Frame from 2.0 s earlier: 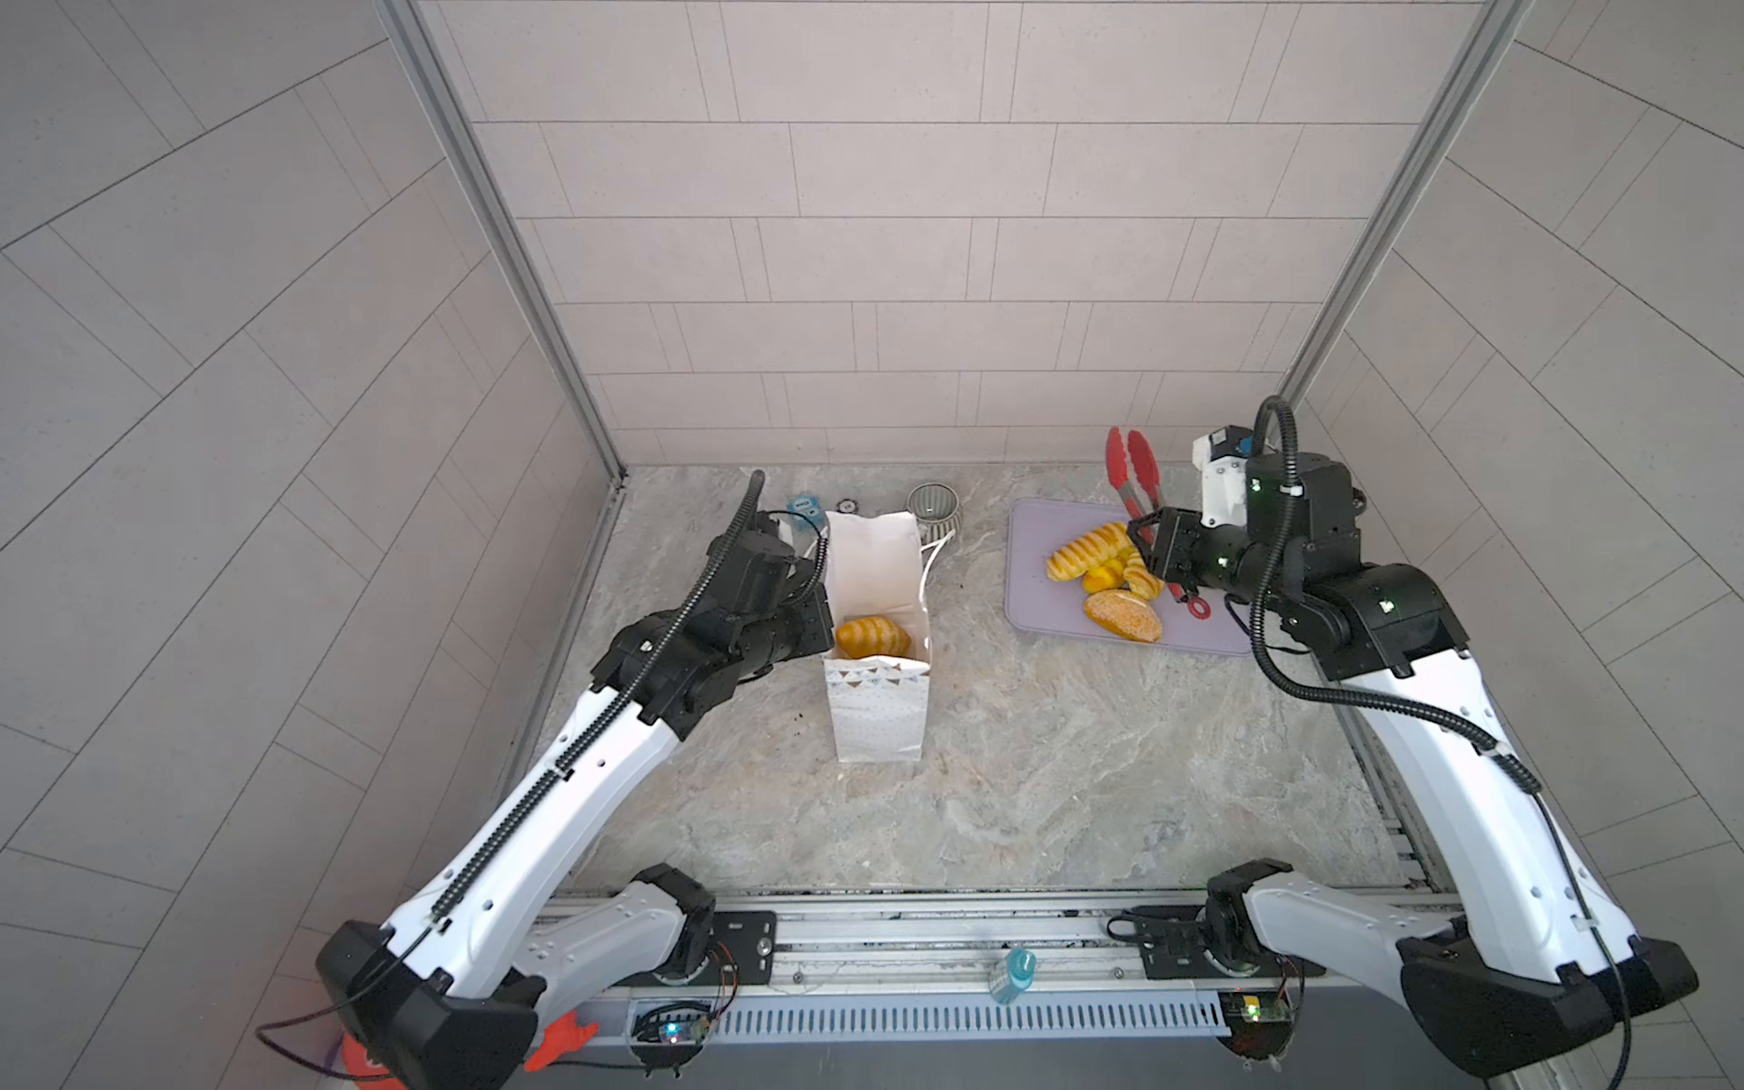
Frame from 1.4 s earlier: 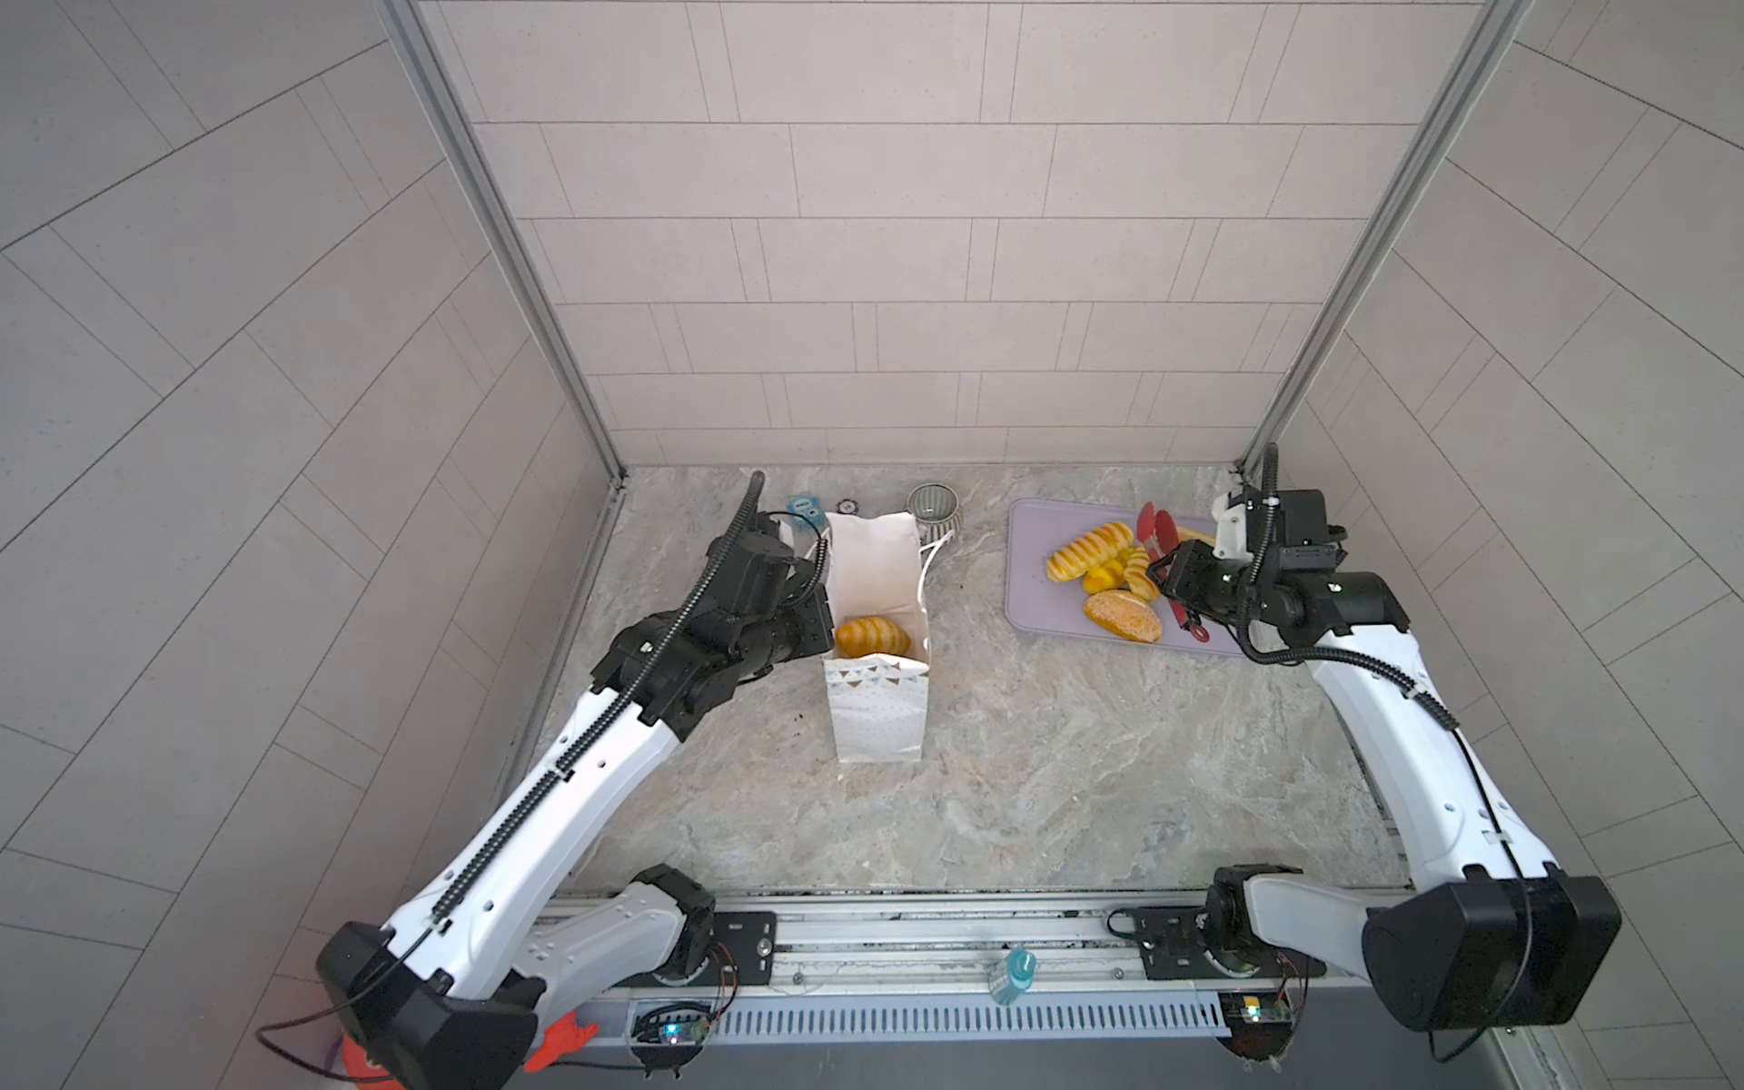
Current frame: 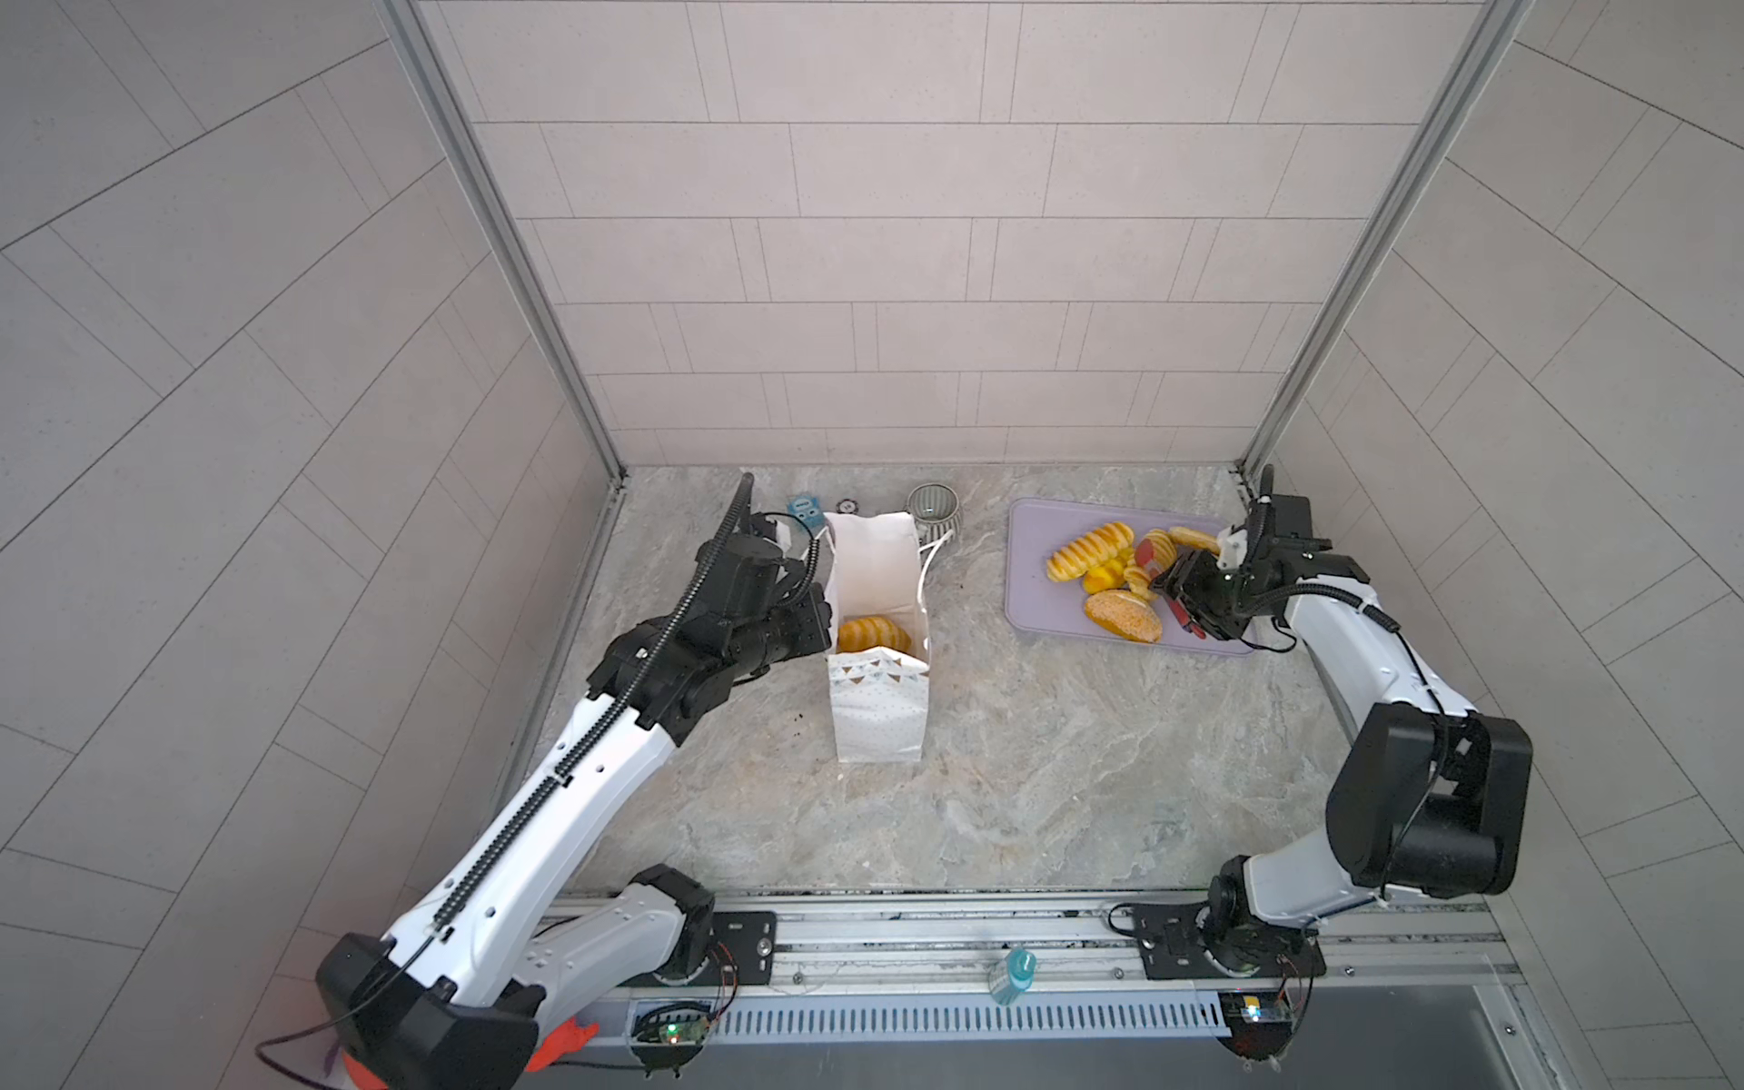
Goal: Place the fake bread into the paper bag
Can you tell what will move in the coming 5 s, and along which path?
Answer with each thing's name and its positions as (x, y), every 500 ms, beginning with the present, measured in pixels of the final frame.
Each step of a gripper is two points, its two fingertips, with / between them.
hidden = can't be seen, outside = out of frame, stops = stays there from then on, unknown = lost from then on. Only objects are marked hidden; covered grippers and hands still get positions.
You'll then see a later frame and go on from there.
red tongs: (1169, 589) (1164, 592) (1164, 595) (1164, 585) (1170, 581) (1176, 571) (1142, 545) (1085, 514) (1023, 549) (962, 585) (944, 602)
ridged spiral bread: (1150, 559) (1150, 556) (1150, 555) (1153, 549) (1159, 539) (1162, 525) (1115, 489) (1040, 438) (971, 469) (901, 501) (882, 534)
right gripper: (1155, 583)/(1180, 559) (1147, 586)/(1171, 565) (1148, 588)/(1170, 569) (1153, 583)/(1175, 564) (1157, 581)/(1179, 564) (1163, 575)/(1187, 561) (1132, 557)/(1156, 542) (1077, 534)/(1104, 520) (1020, 574)/(1049, 559) (963, 613)/(993, 597) (942, 632)/(974, 613)

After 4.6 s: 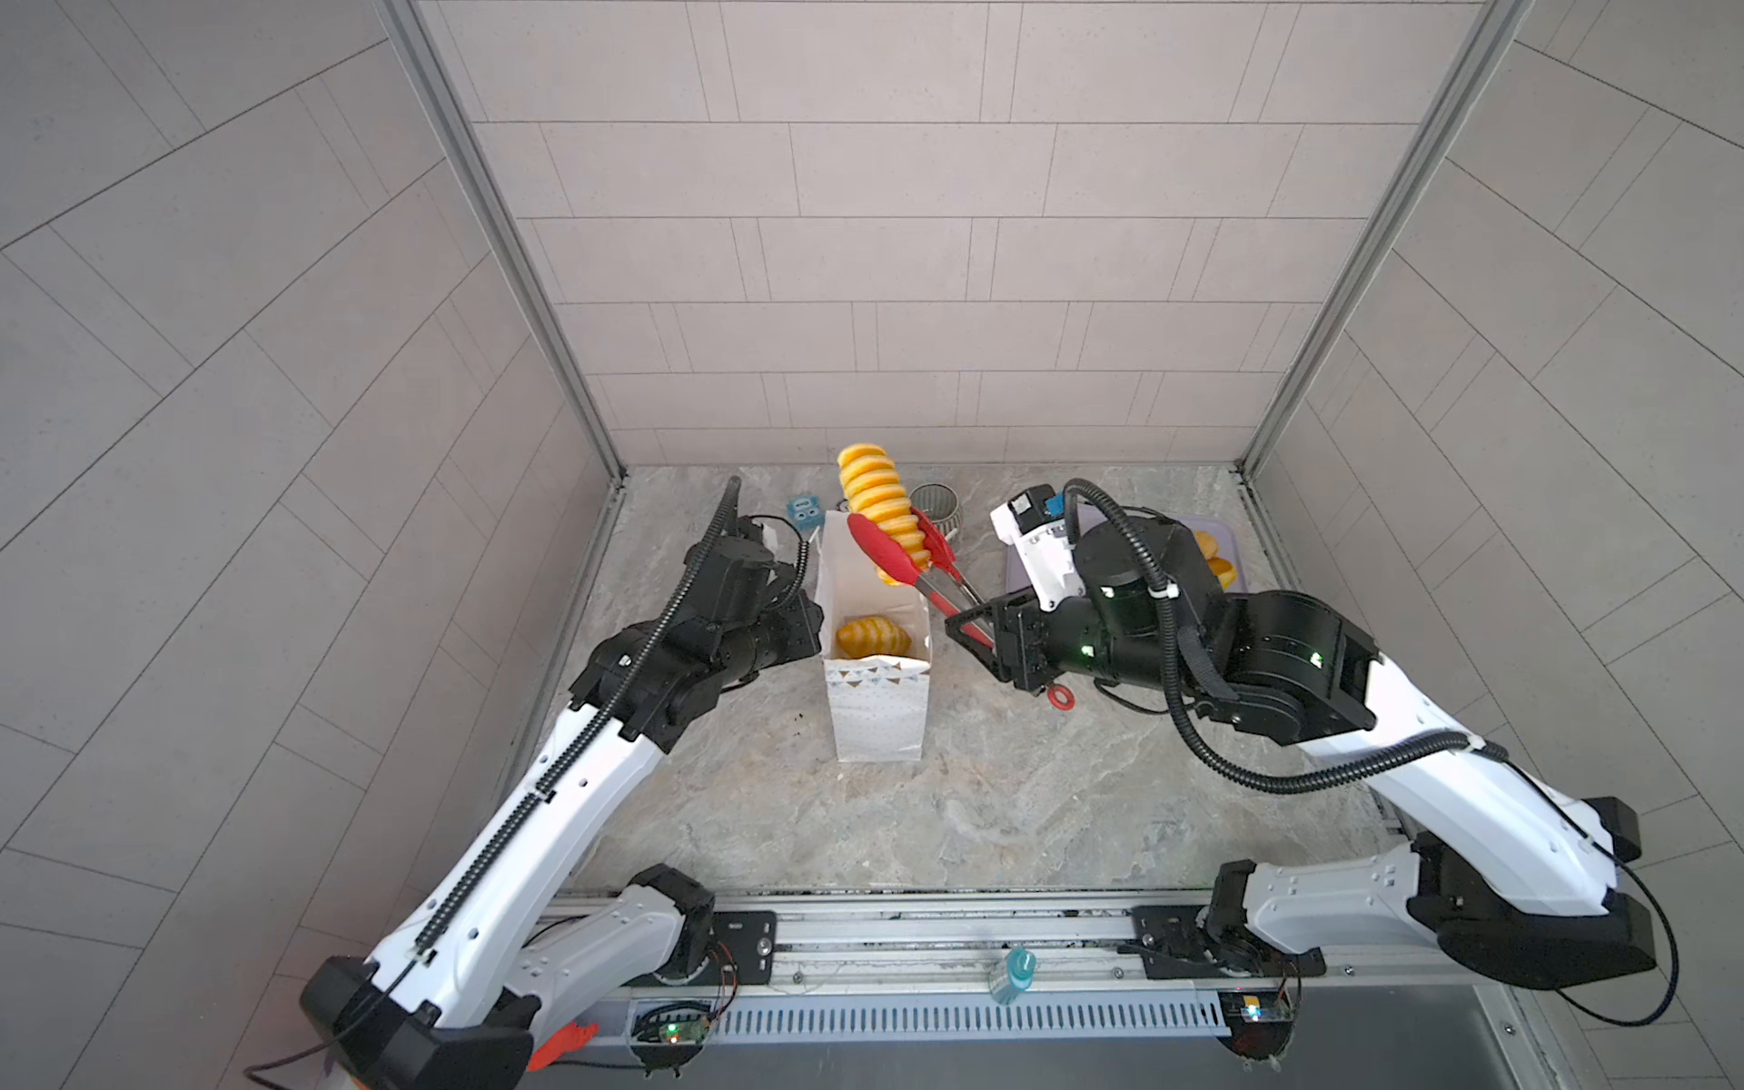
red tongs: (946, 594) (943, 604) (941, 614) (940, 616) (940, 610) (976, 540) (1134, 507) (1169, 545) (1158, 553) (1147, 555) (1136, 554)
ridged spiral bread: (883, 510) (882, 543) (881, 575) (887, 603) (899, 627) stops
right gripper: (948, 624)/(978, 608) (939, 634)/(973, 614) (930, 644)/(967, 621) (925, 645)/(964, 622) (924, 640)/(962, 619) (962, 572)/(1000, 556) (1104, 520)/(1144, 504) (1147, 548)/(1180, 529) (1139, 548)/(1169, 529) (1129, 549)/(1157, 530) (1120, 550)/(1146, 531)

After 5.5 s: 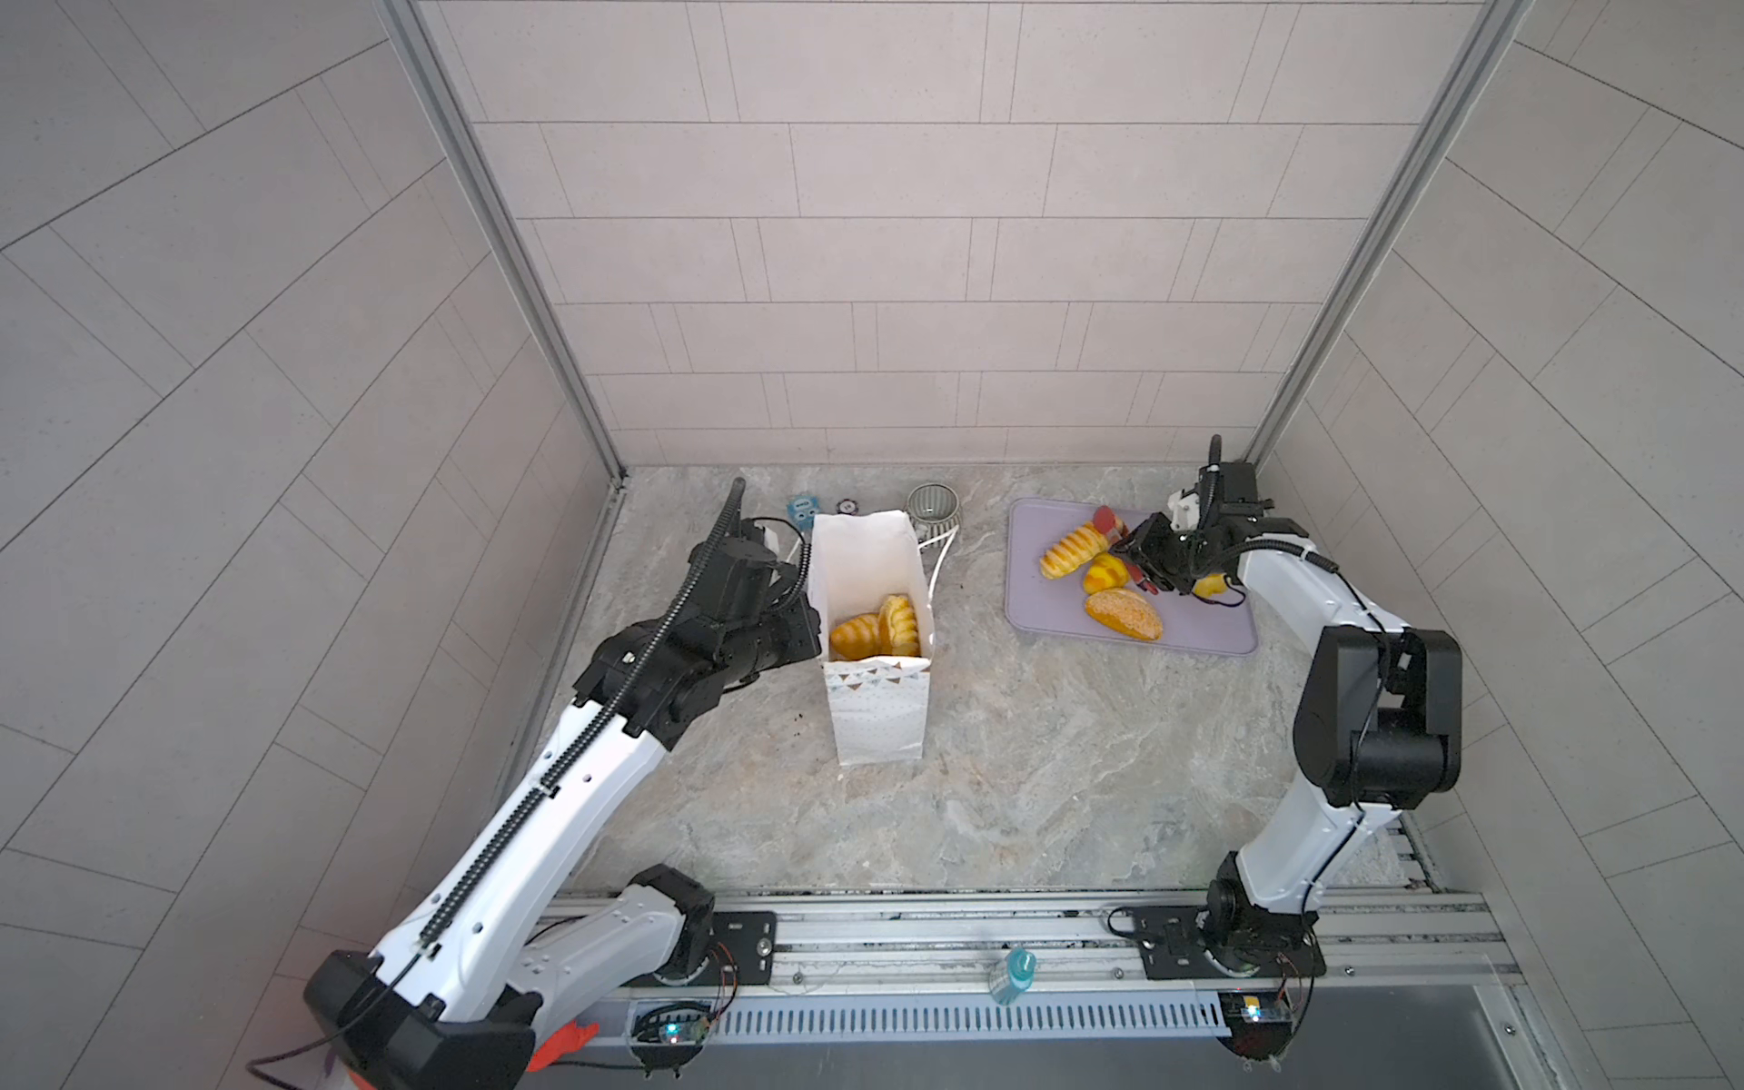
red tongs: (1128, 550) (1143, 540) (1156, 530) (1154, 501) (1118, 469) (1052, 477) (989, 523) (955, 568) (945, 586) (946, 578) (994, 532)
ridged spiral bread: (1079, 548) (1088, 536) (1095, 521) (1089, 485) (1046, 447) (973, 457) (909, 515) (881, 570) (877, 595) (872, 640) (872, 640)
right gripper: (1115, 548)/(1136, 531) (1128, 541)/(1150, 526) (1141, 534)/(1163, 521) (1141, 511)/(1164, 500) (1108, 489)/(1134, 478) (1051, 505)/(1079, 494) (994, 554)/(1022, 541) (958, 595)/(986, 580) (945, 613)/(976, 594) (942, 616)/(981, 589) (983, 570)/(1024, 551)

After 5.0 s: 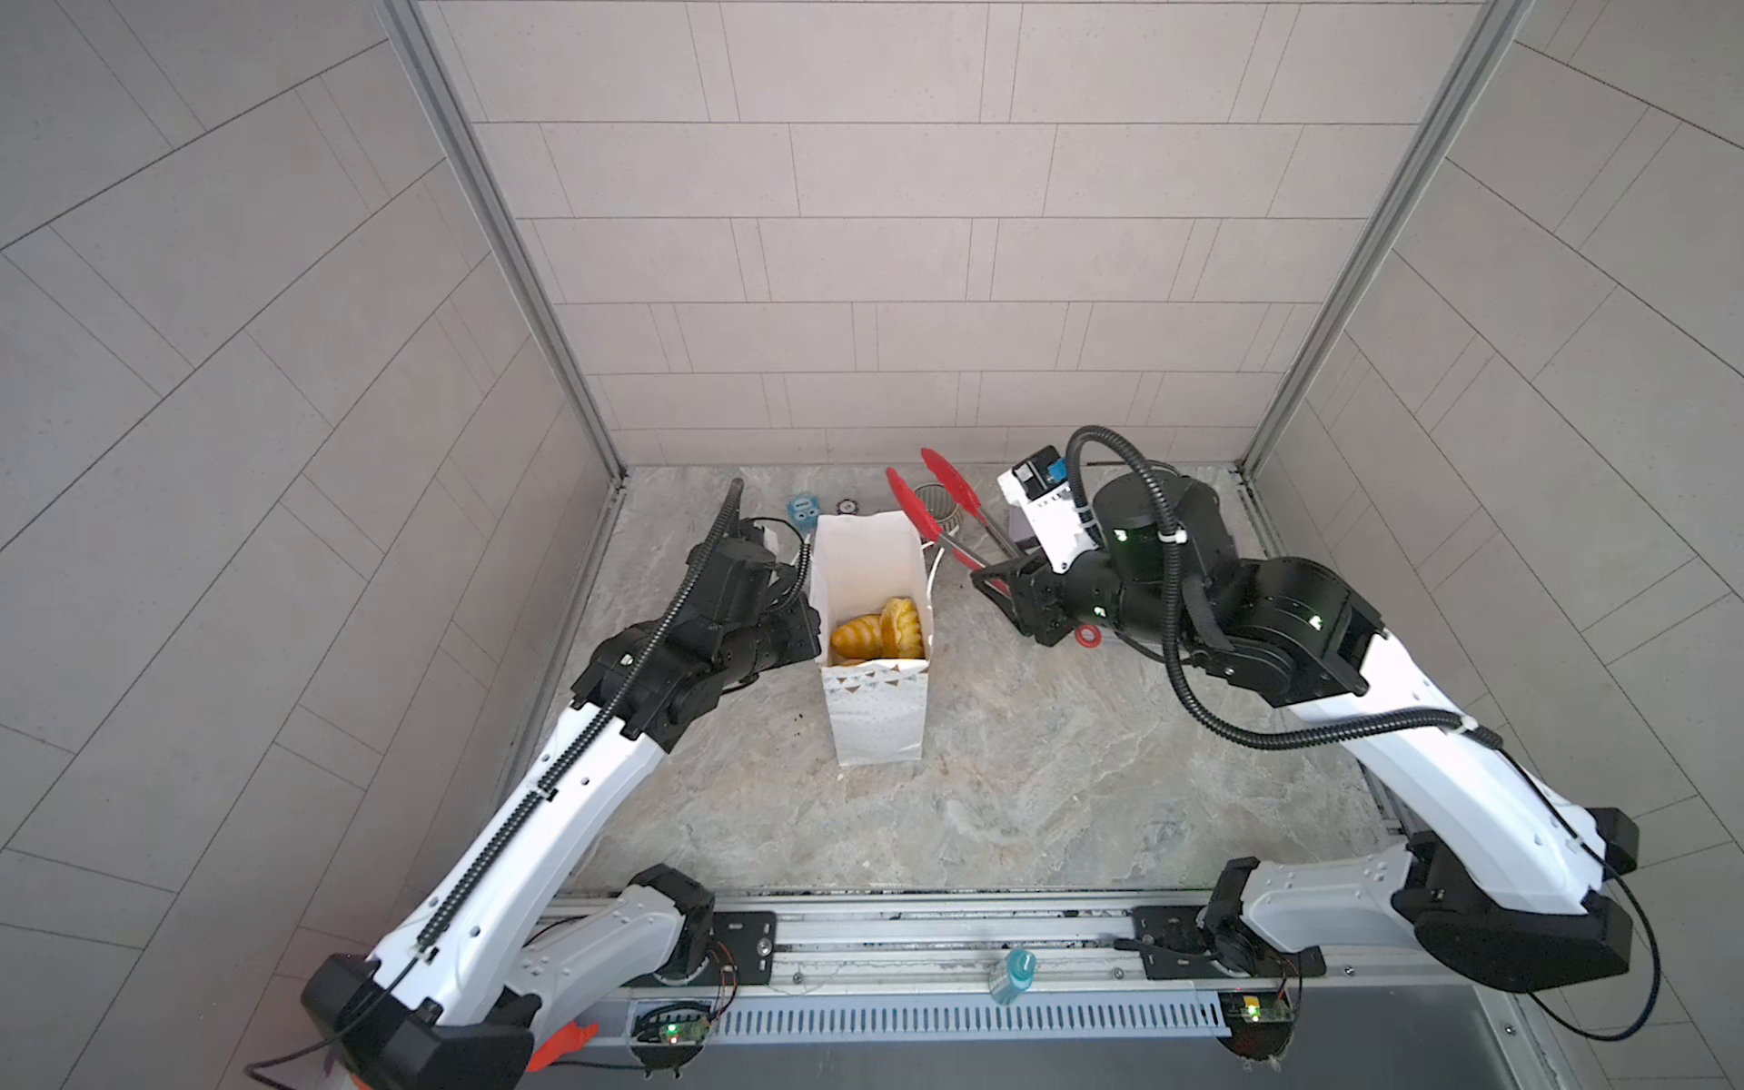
red tongs: (984, 537) (1122, 500) (1202, 537) (1237, 584) (1241, 601) (1237, 599) (1234, 599) (1230, 596) (1243, 593) (1205, 574) (1159, 553)
round yellow tart: hidden hidden (1202, 575) (1202, 575) (1202, 575) (1202, 575) (1201, 575) (1200, 574) (1207, 568) (1162, 542) (1107, 514)
right gripper: (973, 575)/(1014, 556) (1100, 525)/(1145, 510) (1177, 543)/(1217, 526) (1219, 580)/(1255, 561) (1225, 593)/(1257, 577) (1220, 588)/(1253, 575) (1218, 586)/(1247, 575) (1216, 589)/(1241, 578) (1228, 591)/(1252, 580) (1191, 577)/(1216, 566) (1143, 560)/(1170, 549)

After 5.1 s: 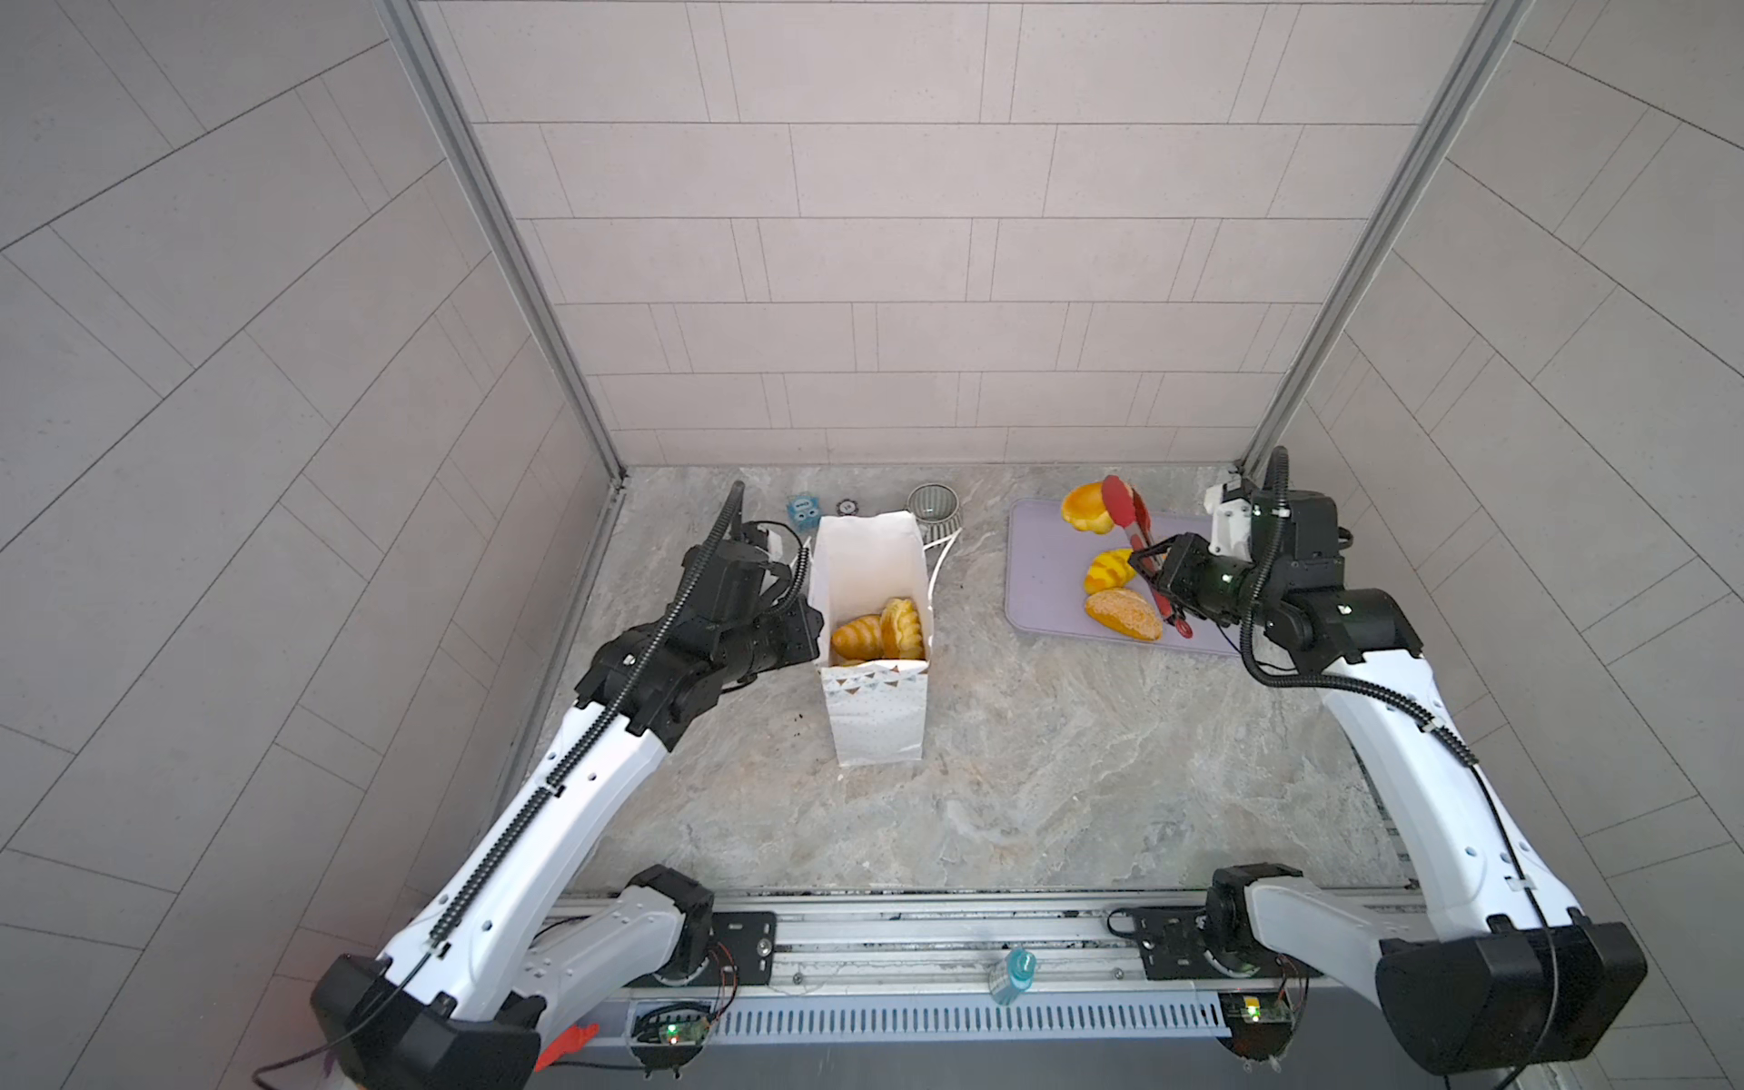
red tongs: (1147, 548) (1101, 515) (1049, 501) (988, 533) (962, 564) (954, 576) (954, 571) (1001, 535) (1110, 503) (1171, 531) (1198, 555)
round yellow tart: (1093, 507) (1041, 466) (967, 450) (899, 490) (877, 537) (862, 615) (856, 646) stops
right gripper: (1131, 556)/(1158, 545) (1090, 531)/(1117, 520) (1044, 526)/(1071, 518) (991, 560)/(1016, 550) (959, 591)/(986, 578) (951, 611)/(985, 589) (950, 607)/(989, 584) (985, 570)/(1031, 553) (1084, 524)/(1129, 510) (1144, 539)/(1185, 523) (1173, 556)/(1211, 538)

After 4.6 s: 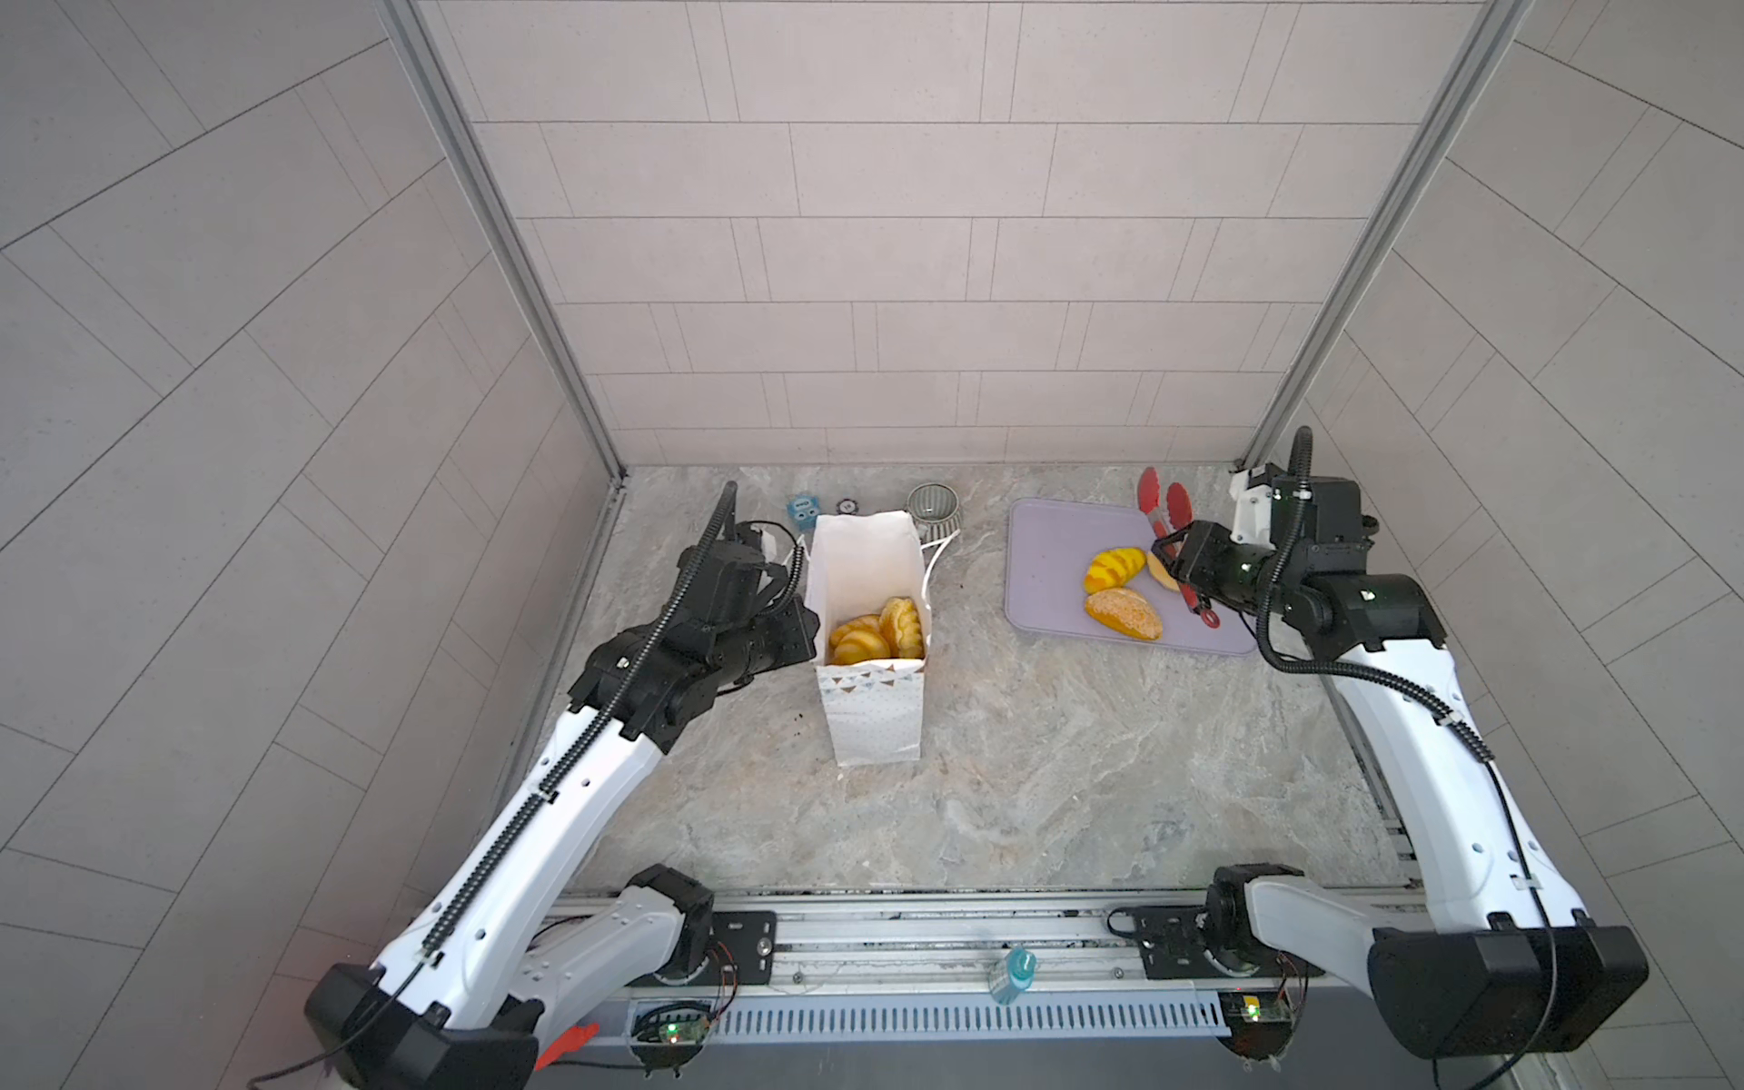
red tongs: (1180, 540) (1202, 558) (1218, 579) (1218, 587) (1215, 593) (1207, 598) (1211, 591) (1220, 581) (1193, 564) (1129, 529) (1081, 501)
ring-shaped bread: (1177, 564) (1177, 564) (1178, 564) (1179, 564) (1180, 564) (1180, 564) (1178, 559) (1179, 546) (1144, 521) (1065, 475) (1002, 442)
right gripper: (1153, 545)/(1194, 529) (1178, 559)/(1216, 541) (1200, 574)/(1232, 555) (1203, 581)/(1232, 564) (1201, 587)/(1228, 571) (1194, 590)/(1219, 574) (1197, 588)/(1222, 573) (1205, 583)/(1230, 571) (1177, 569)/(1203, 558) (1118, 539)/(1143, 528) (1073, 516)/(1099, 505)

